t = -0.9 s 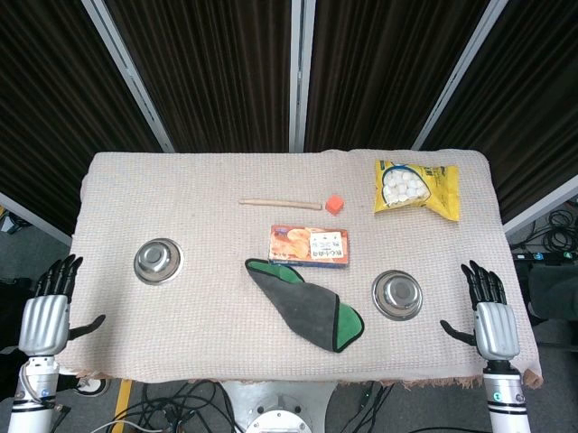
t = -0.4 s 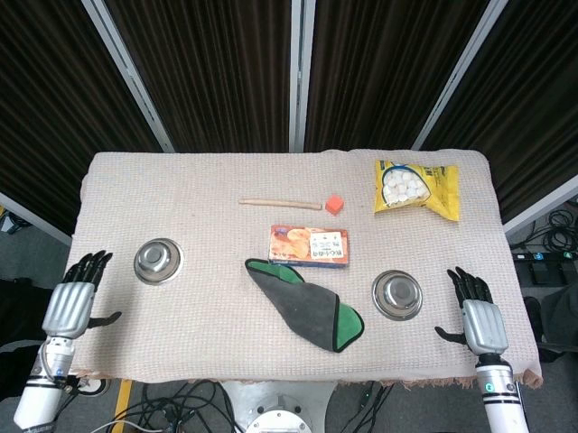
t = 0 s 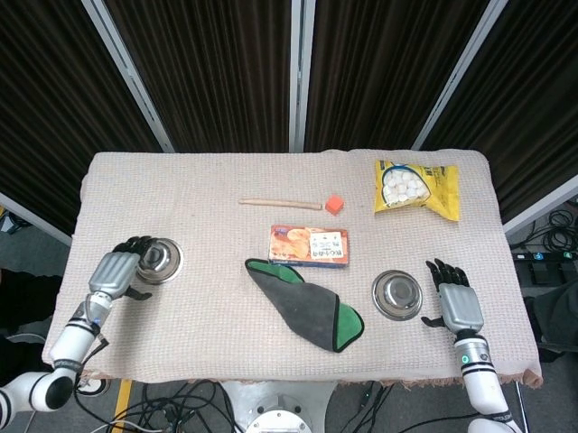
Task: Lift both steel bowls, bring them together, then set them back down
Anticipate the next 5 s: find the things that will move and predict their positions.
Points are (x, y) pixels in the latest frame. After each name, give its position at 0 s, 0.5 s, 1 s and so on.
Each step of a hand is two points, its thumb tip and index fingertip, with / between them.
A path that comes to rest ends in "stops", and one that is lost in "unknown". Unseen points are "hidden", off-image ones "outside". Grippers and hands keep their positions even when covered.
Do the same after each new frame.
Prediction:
steel bowl: (158, 261) (158, 261) (160, 263) (161, 258) (186, 229) (238, 235) (256, 240) (255, 235) (256, 231) (197, 231) (163, 251)
steel bowl: (396, 295) (396, 295) (396, 295) (398, 282) (395, 247) (332, 240) (283, 240) (281, 238) (282, 235) (335, 244) (392, 272)
left robot hand: (150, 295)/(155, 239) (165, 287)/(175, 235) (167, 285)/(177, 241) (169, 278)/(173, 239) (199, 256)/(192, 203) (247, 263)/(244, 203) (266, 269)/(261, 211) (265, 262)/(258, 206) (266, 258)/(258, 204) (209, 257)/(200, 208) (170, 274)/(172, 232)
right robot hand: (423, 318)/(427, 262) (404, 318)/(405, 265) (396, 314)/(395, 265) (397, 302)/(401, 263) (387, 278)/(403, 226) (324, 272)/(334, 213) (276, 272)/(281, 212) (275, 271)/(279, 210) (275, 266)/(279, 207) (327, 274)/(336, 218) (387, 298)/(394, 248)

